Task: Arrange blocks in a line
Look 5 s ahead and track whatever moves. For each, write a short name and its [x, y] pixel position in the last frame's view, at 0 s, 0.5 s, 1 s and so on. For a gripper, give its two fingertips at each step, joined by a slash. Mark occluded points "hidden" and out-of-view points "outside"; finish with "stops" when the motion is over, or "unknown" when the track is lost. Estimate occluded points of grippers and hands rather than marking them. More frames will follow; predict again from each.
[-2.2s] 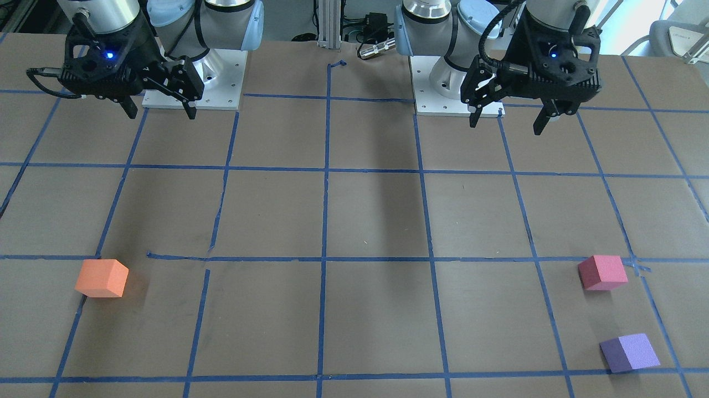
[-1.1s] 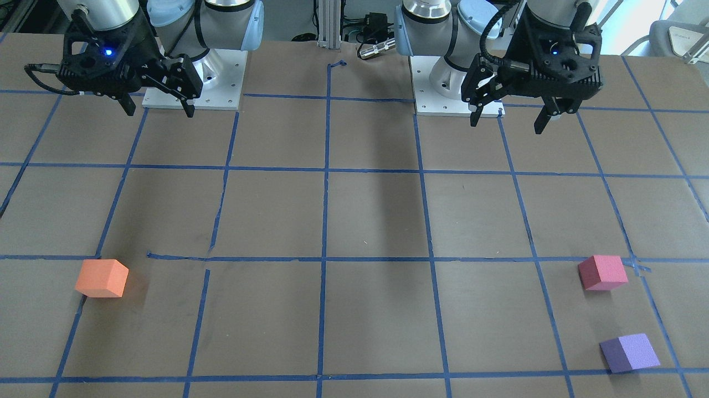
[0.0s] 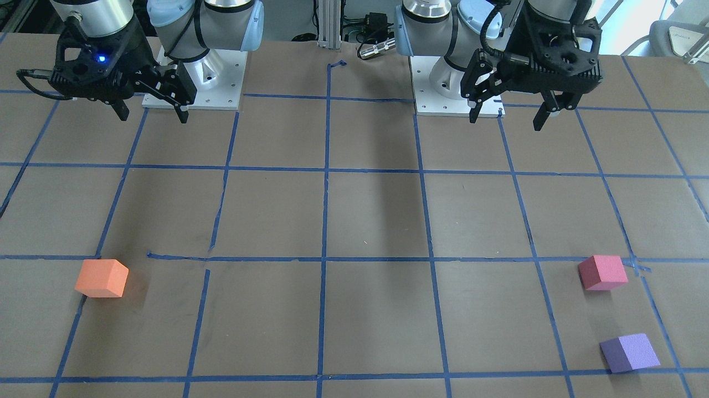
orange block: [102, 277] [102, 277] [102, 277] [102, 277] [102, 277] [102, 277] [100, 279] [97, 282] [138, 282] [210, 281] [282, 280]
robot's right gripper: [184, 120]/[129, 117] [151, 144]/[99, 138] [122, 198]/[72, 188] [121, 250]/[74, 243] [106, 265]/[61, 261] [110, 273]/[65, 270] [120, 275]/[77, 273] [117, 277]/[88, 275] [135, 274]/[107, 270] [226, 268]/[199, 259] [308, 270]/[281, 262]

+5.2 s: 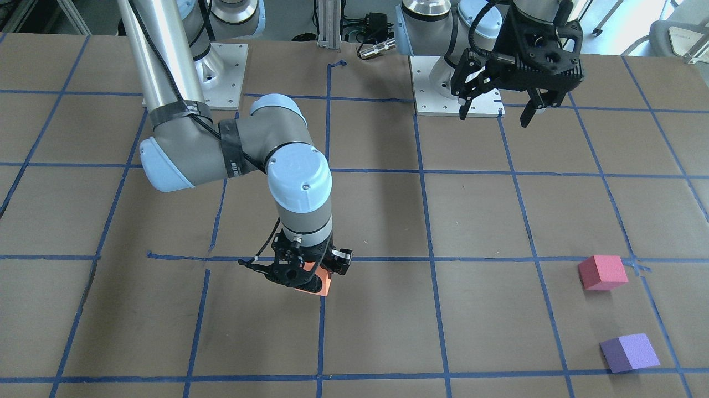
orange block: [314, 280] [335, 284] [337, 283] [338, 282] [338, 282] [338, 282] [338, 282] [338, 282] [338, 282] [359, 285] [387, 289]
robot's left gripper: [518, 127]/[463, 120] [519, 126]/[464, 119] [519, 127]/[463, 120] [518, 127]/[463, 120] [520, 126]/[464, 119] [519, 130]/[464, 124] [472, 169]/[419, 164] [390, 230]/[341, 225] [365, 269]/[321, 266] [358, 282]/[319, 280] [353, 291]/[328, 291]
robot's right gripper: [333, 274]/[306, 268] [348, 277]/[322, 277] [348, 278]/[323, 278] [349, 278]/[323, 279] [357, 277]/[316, 277] [321, 271]/[274, 267] [221, 232]/[165, 221] [177, 204]/[117, 193] [183, 188]/[123, 185] [177, 185]/[118, 181] [173, 185]/[114, 181]

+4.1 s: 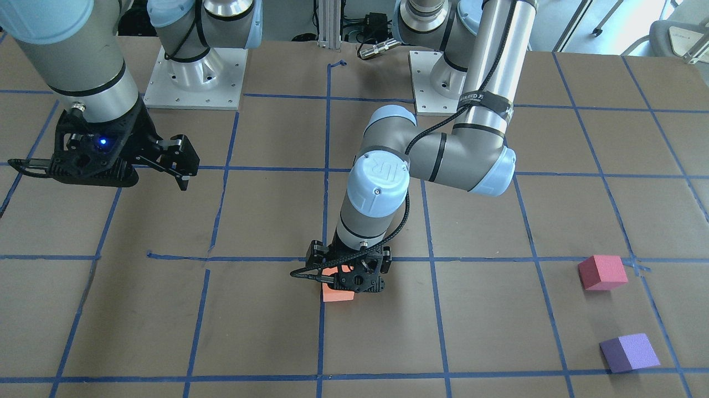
orange block: [338, 282] [366, 286] [393, 290] [458, 290] [555, 287] [622, 288] [627, 297] [626, 304] [615, 305] stops
robot's left gripper: [363, 275]/[319, 271] [356, 284]/[319, 282] [364, 293]/[339, 293] [479, 280]/[452, 280] [600, 280]/[575, 282] [633, 295]/[609, 294] [641, 305]/[617, 304] [630, 308]/[607, 308] [619, 309]/[596, 309] stops
robot's right gripper: [183, 186]/[124, 183] [176, 185]/[117, 181] [172, 185]/[113, 181] [169, 186]/[110, 182] [168, 190]/[108, 185] [167, 192]/[108, 187] [167, 193]/[107, 188] [167, 193]/[107, 188] [167, 193]/[107, 188] [181, 182]/[123, 180] [197, 160]/[141, 160]

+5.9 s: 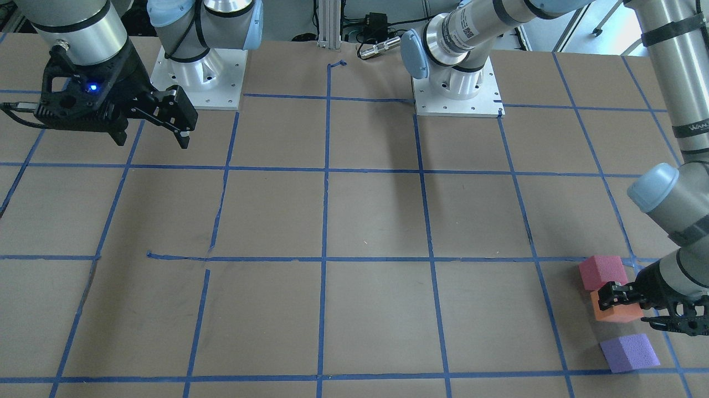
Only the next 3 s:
robot's left gripper: [621, 310]/[597, 307] [619, 310]/[595, 307] [634, 311]/[597, 307] [641, 274]/[595, 268] [555, 212]/[498, 203] [469, 132]/[412, 126] [462, 114]/[407, 107]

